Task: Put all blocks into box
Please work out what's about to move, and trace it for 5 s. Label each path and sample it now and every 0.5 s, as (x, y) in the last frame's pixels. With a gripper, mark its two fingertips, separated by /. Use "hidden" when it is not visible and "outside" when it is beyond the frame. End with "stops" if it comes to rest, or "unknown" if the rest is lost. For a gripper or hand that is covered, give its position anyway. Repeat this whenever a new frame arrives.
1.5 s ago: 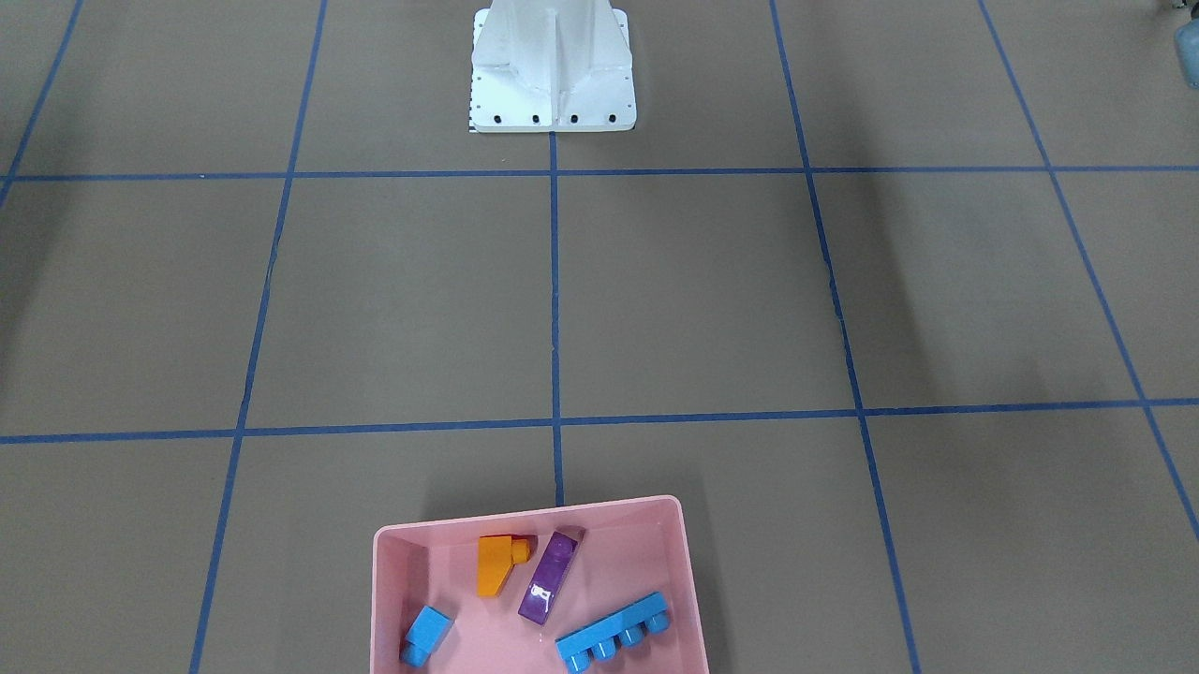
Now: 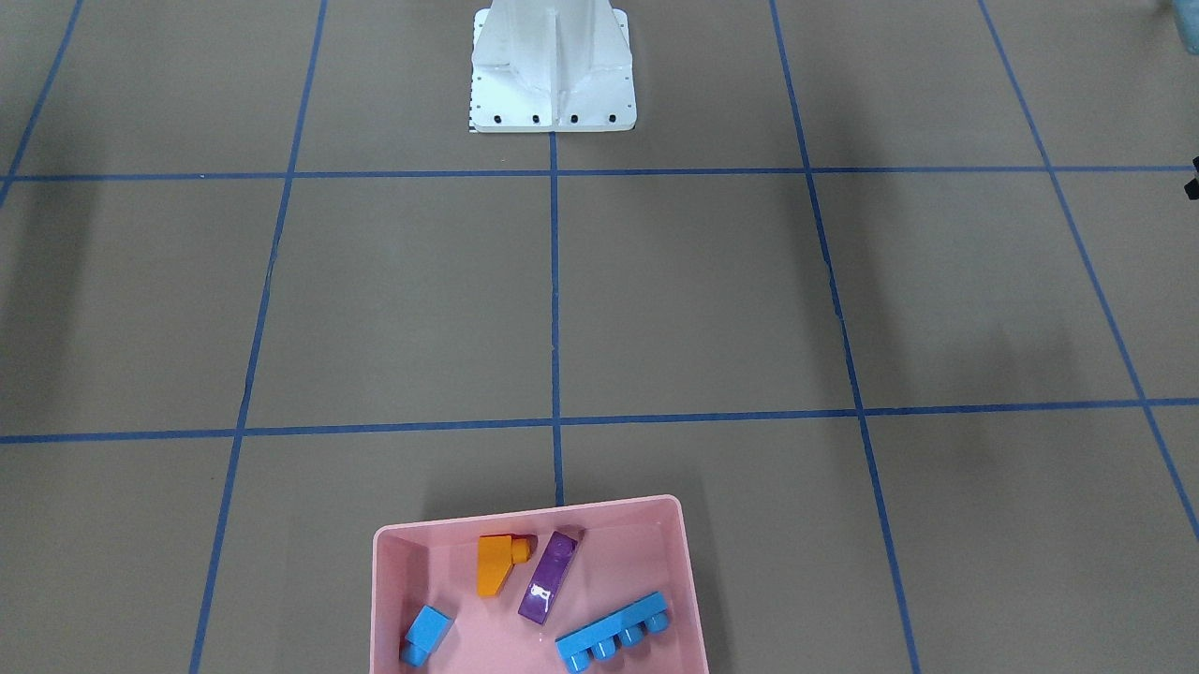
robot's left gripper: outside/(1193, 195) outside outside outside stops

